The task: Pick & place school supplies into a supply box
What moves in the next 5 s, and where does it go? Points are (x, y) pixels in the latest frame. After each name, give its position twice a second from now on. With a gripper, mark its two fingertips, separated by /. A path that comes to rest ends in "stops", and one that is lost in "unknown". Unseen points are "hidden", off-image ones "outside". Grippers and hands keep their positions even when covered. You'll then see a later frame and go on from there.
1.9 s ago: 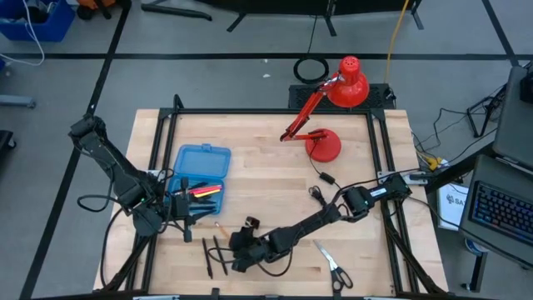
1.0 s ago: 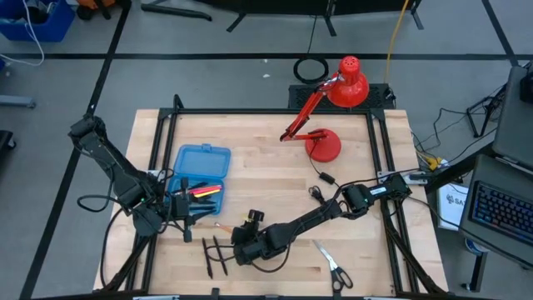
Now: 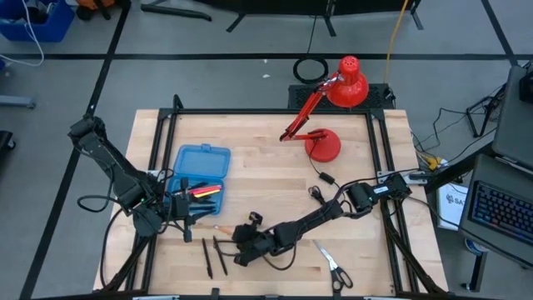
orange pencil: (233, 235) (232, 237) (232, 237) (232, 237) (233, 237) (237, 234) (234, 227) (226, 216) (215, 201) (210, 195) (209, 195)
robot's right gripper: (248, 238)/(249, 234) (246, 239)/(247, 235) (245, 239)/(246, 236) (246, 238)/(246, 237) (242, 236)/(243, 236) (238, 234)/(238, 233) (234, 230)/(235, 230) (223, 218)/(223, 218) (214, 201)/(214, 201) (211, 196)/(211, 195) (213, 194)/(213, 193)

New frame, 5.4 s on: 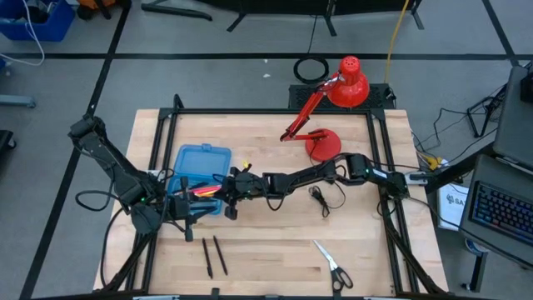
robot's right gripper: (212, 195)/(212, 194) (211, 196)/(212, 192) (219, 189)/(219, 187) (240, 188)/(240, 188) (234, 191)/(234, 191) (242, 187)/(242, 187) (242, 173)/(242, 173) (238, 174)/(238, 174) (229, 173)/(229, 173) (224, 183)/(224, 183) (230, 178)/(230, 178)

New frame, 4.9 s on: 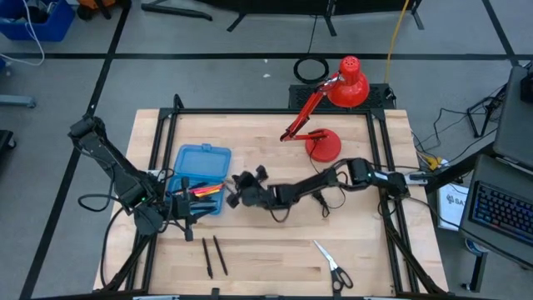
robot's right gripper: (232, 175)/(232, 175) (228, 179)/(228, 179) (233, 181)/(233, 181) (225, 186)/(225, 186) (227, 184)/(227, 184) (228, 194)/(228, 194) (225, 201)/(225, 201) (228, 197)/(228, 197) stops

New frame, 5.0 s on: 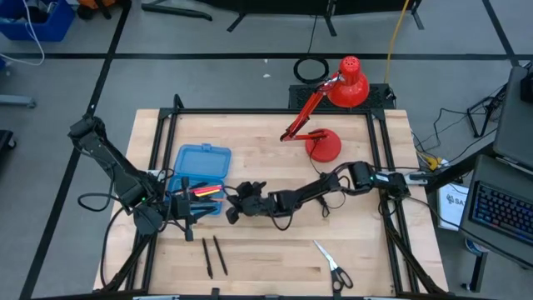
robot's right gripper: (226, 196)/(226, 196) (218, 204)/(218, 204) (221, 210)/(221, 207) (224, 208)/(224, 200) (223, 203)/(224, 198) (223, 203)/(223, 199) (223, 204)/(223, 200) (221, 203)/(221, 202) (225, 205)/(225, 205) (254, 207)/(254, 207) (261, 205)/(261, 205)

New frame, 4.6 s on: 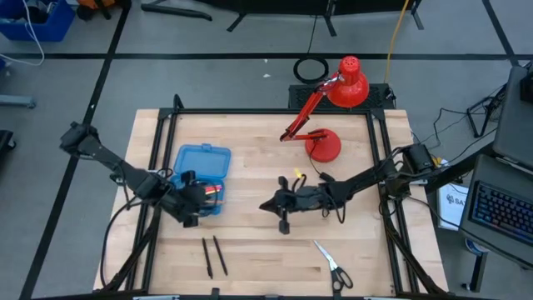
robot's left gripper: (208, 197)/(208, 203) (211, 196)/(211, 204) (218, 199)/(217, 207) (210, 200)/(210, 201) (206, 196)/(206, 200) (214, 193)/(214, 200) (218, 227)/(215, 234) (220, 245)/(215, 252) (221, 251)/(217, 257) stops

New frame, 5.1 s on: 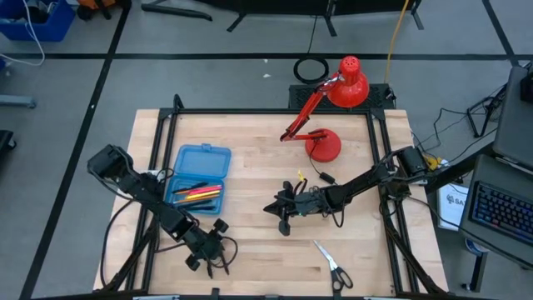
black pen: (222, 255) (224, 253) (229, 251) (227, 252) (226, 253) (225, 254) (228, 251) (236, 241) (237, 226) (238, 213) (239, 211)
robot's left gripper: (224, 249)/(219, 255) (223, 252)/(222, 253) (227, 250)/(226, 251) (227, 249)/(227, 249) (227, 252)/(227, 252) (219, 264)/(218, 264) (224, 260)/(223, 260) (239, 245)/(239, 246) (244, 233)/(244, 233) (247, 242)/(247, 244) (233, 238)/(233, 240)
robot's right gripper: (262, 209)/(262, 209) (262, 209)/(262, 209) (262, 209)/(262, 209) (262, 209)/(262, 209) (262, 209)/(262, 209) (261, 211)/(261, 211) (261, 210)/(261, 210) (262, 208)/(262, 208) (262, 207)/(262, 207) (256, 216)/(256, 211) (244, 217)/(245, 207)

